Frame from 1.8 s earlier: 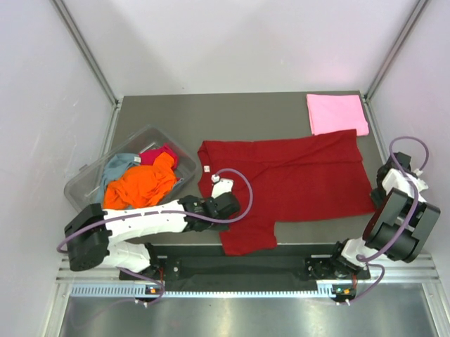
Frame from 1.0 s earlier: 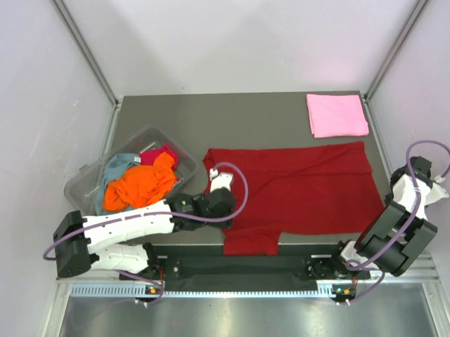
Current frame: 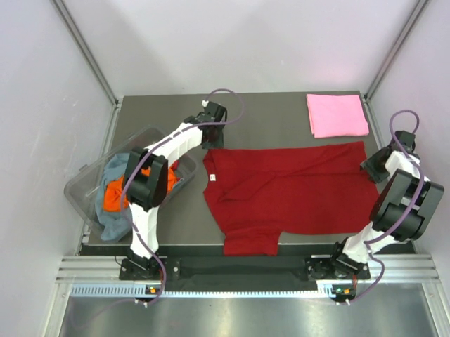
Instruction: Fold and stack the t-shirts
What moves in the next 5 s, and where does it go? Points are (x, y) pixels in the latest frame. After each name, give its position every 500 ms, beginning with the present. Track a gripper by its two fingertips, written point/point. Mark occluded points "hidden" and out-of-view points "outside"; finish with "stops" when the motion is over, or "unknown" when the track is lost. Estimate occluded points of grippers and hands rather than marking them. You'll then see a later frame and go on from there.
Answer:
robot's left gripper: (213, 148)/(219, 148) (212, 151)/(218, 151) (213, 151)/(215, 151) (210, 147)/(212, 147) (210, 147)/(216, 146) (209, 146)/(217, 147) (211, 147)/(213, 147) (210, 147)/(210, 147) (205, 147)/(205, 147) (207, 147)/(213, 147) (206, 141)/(214, 141)
robot's right gripper: (362, 172)/(367, 178) (364, 164)/(370, 171) (364, 165)/(369, 171) (369, 169)/(369, 169) (369, 168)/(371, 171) (358, 155)/(363, 160) (356, 162)/(361, 166) (357, 169)/(361, 173) (362, 173)/(362, 173) (358, 172)/(362, 175) (351, 169)/(355, 174)

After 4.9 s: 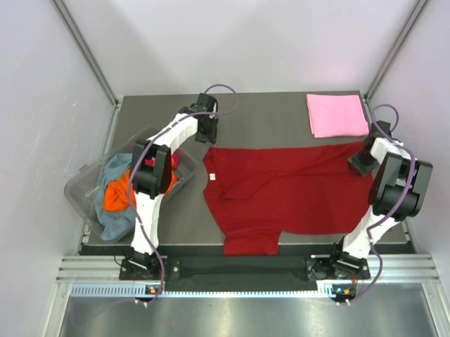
robot's left gripper: (206, 143)/(213, 143) (210, 143)/(218, 143) (215, 147)/(215, 147) (211, 146)/(211, 146) (211, 146)/(211, 146) (210, 144)/(210, 144) (209, 137)/(210, 137) (203, 117)/(210, 117) (207, 167)/(212, 167) (212, 180)/(217, 179) (215, 189)/(221, 188)
robot's right gripper: (351, 170)/(356, 174) (348, 168)/(352, 173) (350, 171)/(352, 173) (354, 172)/(354, 172) (354, 166)/(356, 169) (352, 153)/(354, 155) (353, 146)/(356, 148) (330, 137)/(337, 143) (267, 173)/(273, 178) (247, 181)/(253, 184) (249, 180)/(250, 181)

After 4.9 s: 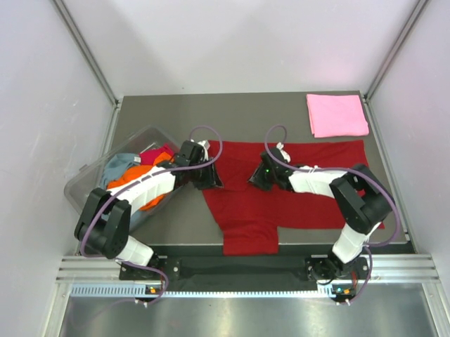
robot's left gripper: (217, 187)/(222, 186) (214, 191)/(220, 189) (219, 194)/(224, 192) (224, 193)/(224, 193) (223, 195)/(223, 195) (222, 195)/(225, 195) (224, 195)/(229, 194) (229, 190)/(229, 190) (232, 159)/(232, 159) (233, 148)/(233, 148) (230, 150)/(230, 150)
robot's right gripper: (248, 181)/(252, 183) (253, 178)/(253, 178) (257, 181)/(257, 181) (258, 182)/(258, 182) (259, 182)/(259, 182) (257, 180)/(261, 181) (258, 183)/(264, 185) (258, 186)/(265, 188) (260, 179)/(268, 180) (249, 182)/(255, 181) (249, 182)/(255, 181)

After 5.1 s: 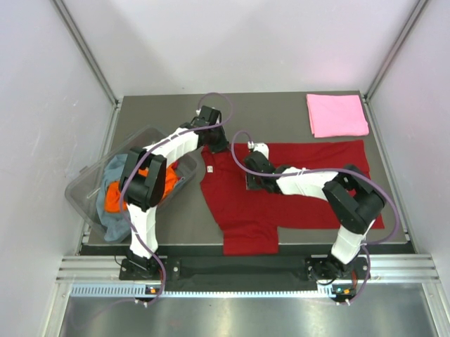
robot's left gripper: (230, 150)/(230, 150) (230, 150)/(230, 150) (230, 151)/(230, 151) (230, 152)/(230, 152) (229, 153)/(229, 153) (224, 164)/(224, 164) (230, 177)/(230, 177) (228, 181)/(228, 181) (224, 195)/(224, 195) stops
robot's right gripper: (249, 182)/(255, 182) (249, 181)/(254, 180) (247, 180)/(253, 179) (246, 178)/(251, 177) (252, 178)/(252, 178) (256, 181)/(256, 181) (258, 187)/(258, 187) (263, 189)/(263, 189) (265, 191)/(265, 191) stops

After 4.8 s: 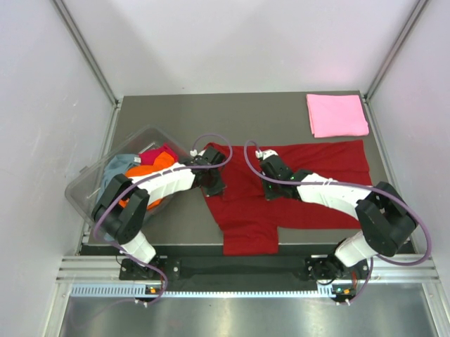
robot's left gripper: (222, 193)/(222, 193) (221, 193)/(221, 193) (219, 194)/(219, 194) (217, 177)/(219, 176) (224, 147)/(225, 146) (213, 151)/(213, 150) (208, 151)/(210, 151) (211, 137)/(215, 136) (211, 147)/(213, 146) (210, 147)/(210, 147) (211, 141)/(211, 141)
robot's right gripper: (267, 193)/(267, 193) (267, 193)/(267, 193) (267, 193)/(267, 193) (261, 191)/(264, 190) (258, 195)/(260, 195) (272, 173)/(274, 173) (295, 155)/(297, 156) (304, 152)/(306, 153) (323, 152)/(324, 153) (333, 153)/(334, 154) (338, 152)/(339, 153)

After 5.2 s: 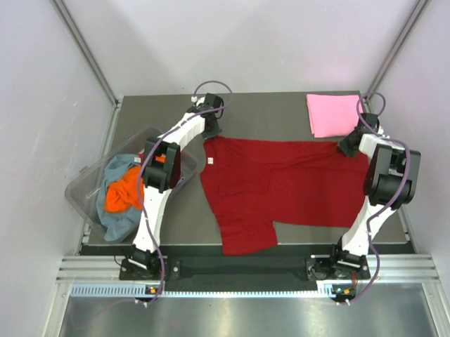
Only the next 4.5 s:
robot's left gripper: (212, 138)/(212, 138) (216, 130)/(218, 129) (244, 190)/(249, 193) (253, 239)/(258, 246) (254, 242)/(260, 250) (254, 240)/(259, 247) (254, 242)/(258, 248) (255, 243)/(255, 243) (256, 235)/(256, 235) (251, 224)/(251, 224)
robot's right gripper: (339, 150)/(340, 151) (344, 145)/(347, 148) (336, 150)/(349, 161) (331, 156)/(345, 168) (331, 156)/(345, 168) (332, 155)/(346, 167) (332, 155)/(346, 167) (342, 162)/(354, 176) (364, 199)/(372, 217) (372, 222)/(376, 234)

